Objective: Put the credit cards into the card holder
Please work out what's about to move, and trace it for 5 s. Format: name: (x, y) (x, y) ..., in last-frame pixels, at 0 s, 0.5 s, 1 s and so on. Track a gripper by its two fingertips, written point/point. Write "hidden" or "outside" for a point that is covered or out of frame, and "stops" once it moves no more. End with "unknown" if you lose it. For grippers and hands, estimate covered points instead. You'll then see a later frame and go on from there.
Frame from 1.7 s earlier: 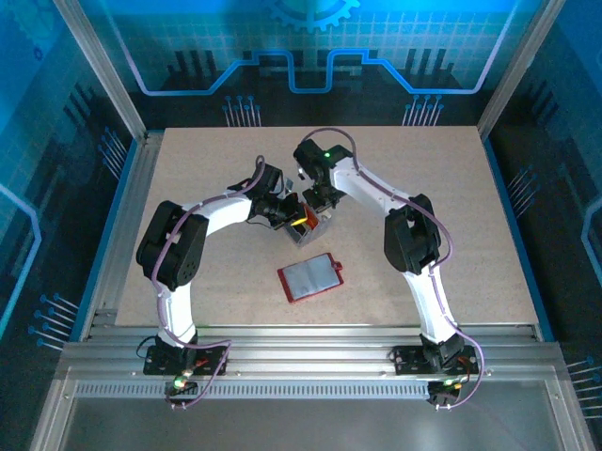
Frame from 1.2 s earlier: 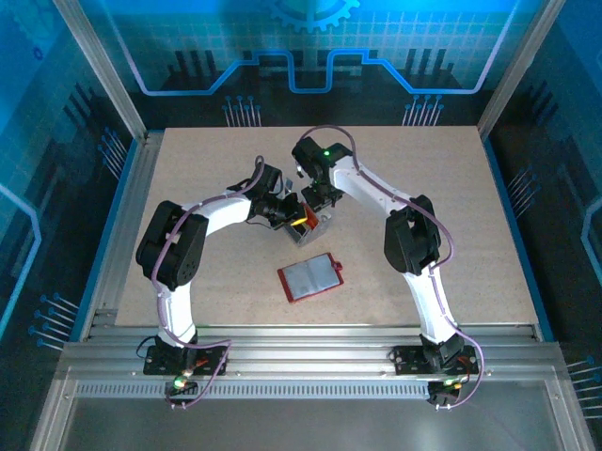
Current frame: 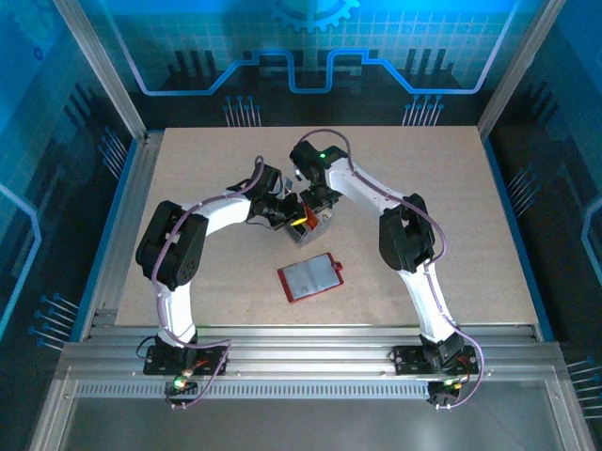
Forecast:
robot's right gripper: (319, 208)/(326, 205) (320, 207)/(325, 204) (321, 204)/(323, 203) (318, 206)/(319, 206) (311, 216)/(317, 214) (311, 218)/(317, 216) (307, 216)/(312, 215) (312, 216)/(316, 215) (312, 215)/(317, 214) (308, 211)/(315, 209) (308, 219)/(316, 217)

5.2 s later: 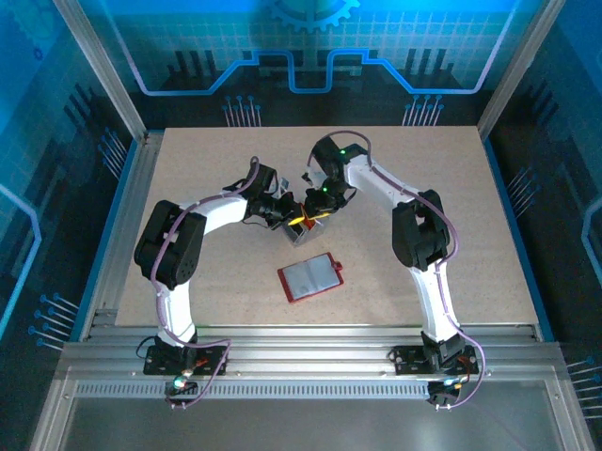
robot's left gripper: (301, 218)/(301, 218) (301, 218)/(301, 218) (301, 218)/(301, 218) (301, 218)/(301, 218) (301, 218)/(301, 218) (301, 218)/(301, 218) (291, 214)/(291, 214) (289, 220)/(289, 220) (289, 225)/(290, 224) stops

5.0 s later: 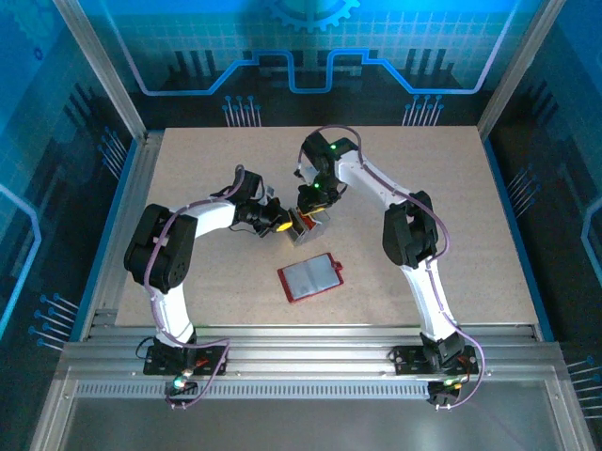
clear plastic card box: (305, 223) (305, 223) (306, 223) (306, 223) (307, 224) (310, 225) (312, 226) (316, 225) stops
white credit card: (314, 215) (315, 214) (316, 214) (317, 215) (319, 216) (322, 218) (326, 220) (329, 221) stops
robot's left gripper: (290, 224)/(290, 224) (290, 224)/(290, 224) (291, 224)/(291, 224) (291, 224)/(291, 224) (291, 210)/(291, 210) (314, 212)/(314, 212) (323, 213)/(323, 213) (327, 215)/(327, 214) stops
robot's right gripper: (304, 214)/(311, 212) (307, 212)/(311, 211) (314, 211)/(315, 211) (316, 211)/(317, 211) (323, 211)/(323, 211) (328, 216)/(329, 216) (332, 217)/(332, 217) stops

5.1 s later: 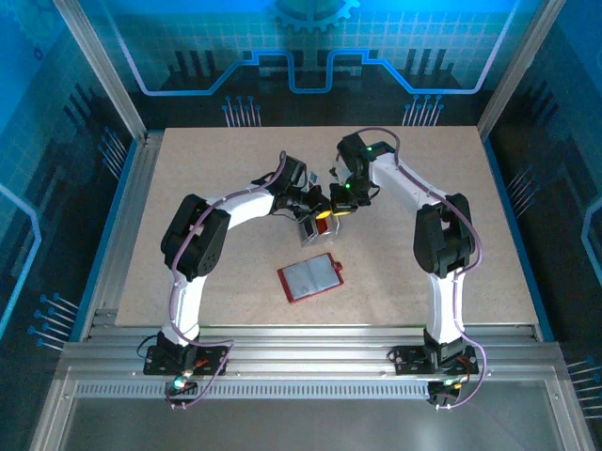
white credit card: (333, 219) (335, 217) (336, 215) (334, 213) (332, 210) (330, 210) (322, 245) (315, 257) (312, 257) stops
robot's left gripper: (330, 213)/(330, 213) (330, 212)/(331, 212) (331, 212)/(331, 212) (324, 209)/(324, 209) (315, 206)/(315, 205) (284, 252)/(291, 249) (279, 278)/(291, 277) (275, 283)/(288, 282) stops
robot's right gripper: (335, 213)/(336, 213) (338, 211)/(338, 211) (340, 211)/(340, 211) (340, 210)/(341, 210) (340, 205)/(340, 205) (335, 203)/(336, 203) (326, 249)/(327, 249) (321, 260)/(321, 260) stops

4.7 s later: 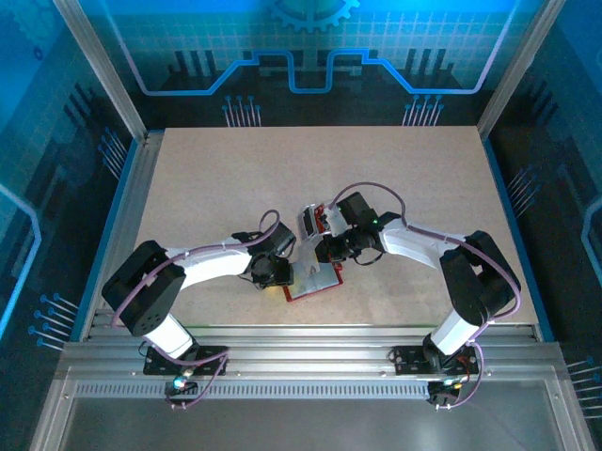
white credit card: (310, 256) (310, 255) (310, 255) (309, 256) (310, 260) (312, 273) (308, 275) (302, 277) stops
robot's right gripper: (316, 258)/(317, 258) (319, 259)/(319, 259) (318, 258)/(318, 258) (316, 258)/(316, 258) (316, 260)/(317, 260) (323, 274)/(323, 274) (318, 272)/(319, 272) (309, 277)/(309, 277) (306, 279)/(311, 279) (312, 260)/(320, 258) (320, 264)/(328, 261)

